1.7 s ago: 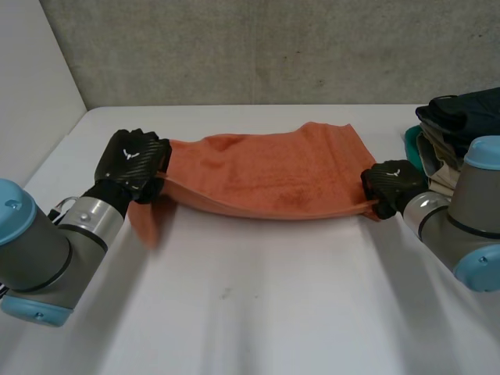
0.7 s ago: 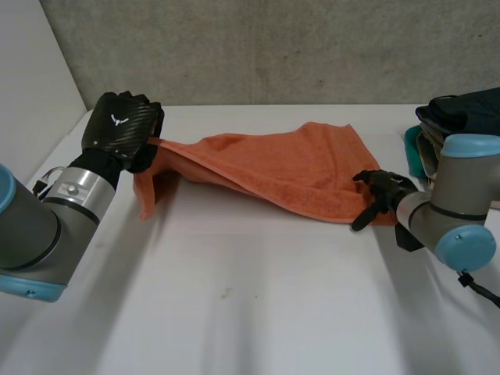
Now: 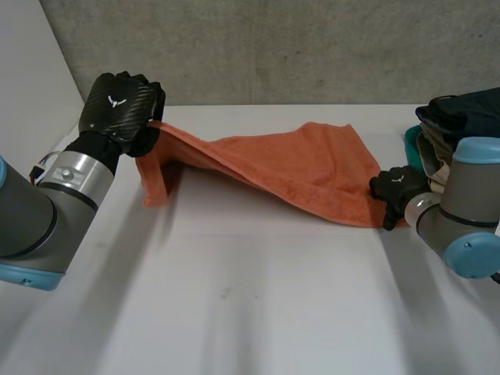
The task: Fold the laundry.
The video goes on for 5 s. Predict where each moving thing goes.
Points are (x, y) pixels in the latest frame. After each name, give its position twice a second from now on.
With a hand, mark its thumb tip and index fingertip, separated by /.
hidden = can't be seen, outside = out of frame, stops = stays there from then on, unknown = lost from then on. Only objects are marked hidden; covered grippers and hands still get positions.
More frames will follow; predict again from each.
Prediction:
orange towel: (275, 168) (266, 164) (258, 160) (260, 97) (260, 60) (249, 127) (239, 182) (238, 184) (240, 180) (256, 205) (265, 218)
left robot hand: (156, 133)/(159, 121) (153, 140)/(156, 129) (150, 148)/(153, 136) outside outside outside (109, 246)/(118, 213) (124, 235)/(131, 202) (116, 233)/(121, 212) (93, 256)/(102, 238) (95, 225)/(108, 206)
right robot hand: (387, 227)/(373, 195) (401, 199)/(391, 175) (414, 172)/(408, 155) outside outside outside (399, 213)/(389, 194) (401, 214)/(391, 195) (408, 207)/(400, 191) (437, 246)/(417, 229) (447, 235)/(424, 215)

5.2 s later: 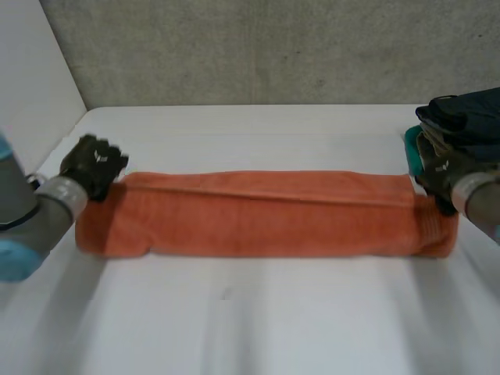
orange towel: (264, 216) (264, 201) (264, 201) (286, 205) (296, 204) (286, 206) (274, 213) (255, 218) (253, 217) (250, 213) (247, 209)
left robot hand: (103, 195)/(119, 175) (143, 171)/(160, 123) (146, 184)/(162, 122) (146, 188)/(162, 119) (137, 185)/(152, 113) (167, 189)/(185, 116) (226, 197)/(250, 127) (194, 176)/(212, 101) (226, 194)/(241, 123) (244, 196)/(269, 124) (253, 191)/(290, 115)
right robot hand: (443, 210)/(423, 187) (404, 176)/(392, 142) (422, 216)/(407, 178) (468, 216)/(459, 191) (372, 183)/(351, 162) (315, 192)/(287, 164) (355, 231)/(335, 197) (263, 242)/(227, 199) (274, 220)/(251, 158) (277, 215)/(259, 158) (270, 217)/(251, 171)

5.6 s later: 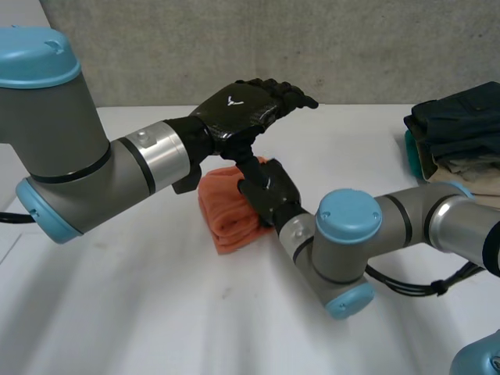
orange towel: (242, 204) (322, 158) (343, 162) (345, 165) (345, 165) (344, 165) (341, 164) (287, 111) (266, 142) (256, 197) (250, 230)
left robot hand: (264, 184)/(316, 105) (263, 130)/(312, 29) (277, 150)/(329, 50) (255, 165)/(289, 74) (215, 172)/(234, 86) (199, 175)/(217, 91) (191, 172)/(207, 89) (184, 152)/(199, 54) (180, 181)/(194, 102) (176, 224)/(190, 172) (176, 247)/(191, 212)
right robot hand: (262, 219)/(241, 186) (444, 72)/(420, 39) outside (414, 152)/(390, 75) (320, 179)/(303, 125) (322, 171)/(300, 126) (309, 138)/(291, 109) (347, 35)/(336, 21) (356, 102)/(339, 71) (354, 216)/(329, 159) (355, 281)/(325, 209)

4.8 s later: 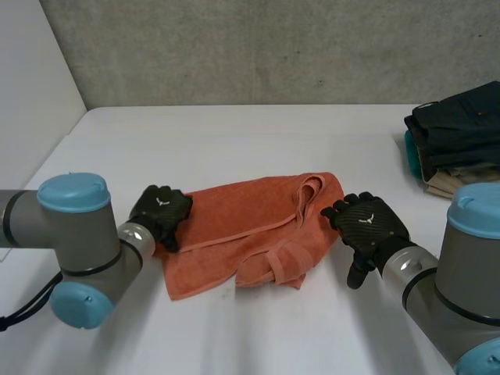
orange towel: (250, 230) (250, 230) (250, 230) (243, 159) (237, 87) (230, 16) (238, 186) (219, 160) (228, 137) (253, 175) (278, 214)
left robot hand: (174, 249)/(187, 215) (179, 245)/(195, 208) (185, 249)/(198, 214) outside outside outside (162, 138)/(163, 123) (186, 59)/(186, 41) (191, 6)/(195, 0) (194, 101)/(204, 69) (196, 197)/(212, 138)
right robot hand: (353, 284)/(323, 213) (358, 276)/(330, 203) (357, 279)/(329, 206) (355, 196)/(334, 142) (353, 114)/(339, 78) (352, 31)/(344, 14) (329, 217)/(296, 162) (327, 230)/(325, 166) (280, 191)/(295, 145) (312, 200)/(316, 168) (343, 208)/(337, 192)

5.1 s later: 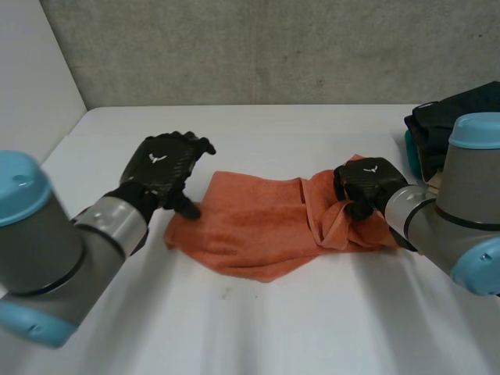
orange towel: (283, 222) (301, 187) (291, 172) (280, 189) (272, 199) (271, 199) (276, 199) (275, 196) (272, 190) (285, 180) (366, 154)
left robot hand: (197, 216)/(214, 152) (268, 218)/(273, 180) (198, 128)/(206, 109) (185, 194)/(192, 169) (164, 240)/(172, 209) (145, 232)/(153, 204) (145, 189)/(147, 174) (132, 163)/(132, 153) (112, 147)/(114, 137) (94, 124)/(100, 113) (100, 54)/(102, 37)
right robot hand: (349, 210)/(341, 197) (327, 80)/(318, 64) (388, 138)/(380, 120) (373, 191)/(363, 173) (364, 223)/(354, 204) (370, 229)/(362, 206) (384, 244)/(379, 210) (402, 223)/(395, 189) (423, 178)/(410, 153) (442, 113)/(430, 94) (411, 33)/(408, 9)

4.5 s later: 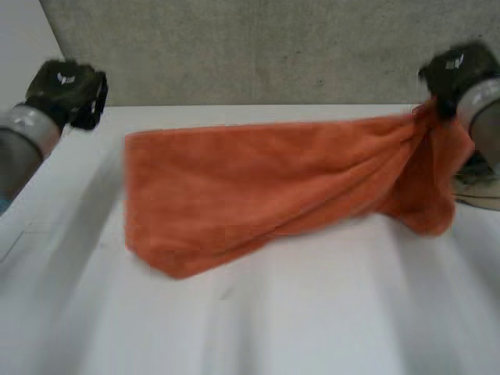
orange towel: (285, 180) (366, 154) (328, 121) (324, 129) (250, 205) (239, 199) (229, 193) (255, 229) (249, 232) (246, 196) (260, 188)
left robot hand: (94, 124)/(100, 113) (100, 54)/(102, 37) (257, 213)/(254, 168) (231, 161)/(236, 142) (112, 166)/(122, 143) (115, 153)/(124, 130) (119, 140)/(125, 117) (156, 198)/(166, 179) (160, 193)/(170, 171) (158, 191)/(168, 167) (163, 197)/(174, 173)
right robot hand: (442, 113)/(430, 94) (411, 33)/(408, 9) outside outside (420, 190)/(395, 166) (416, 188)/(395, 165) (412, 186)/(395, 164) (406, 235)/(377, 192) (323, 250)/(286, 202) (310, 170)/(290, 135) (350, 141)/(347, 92)

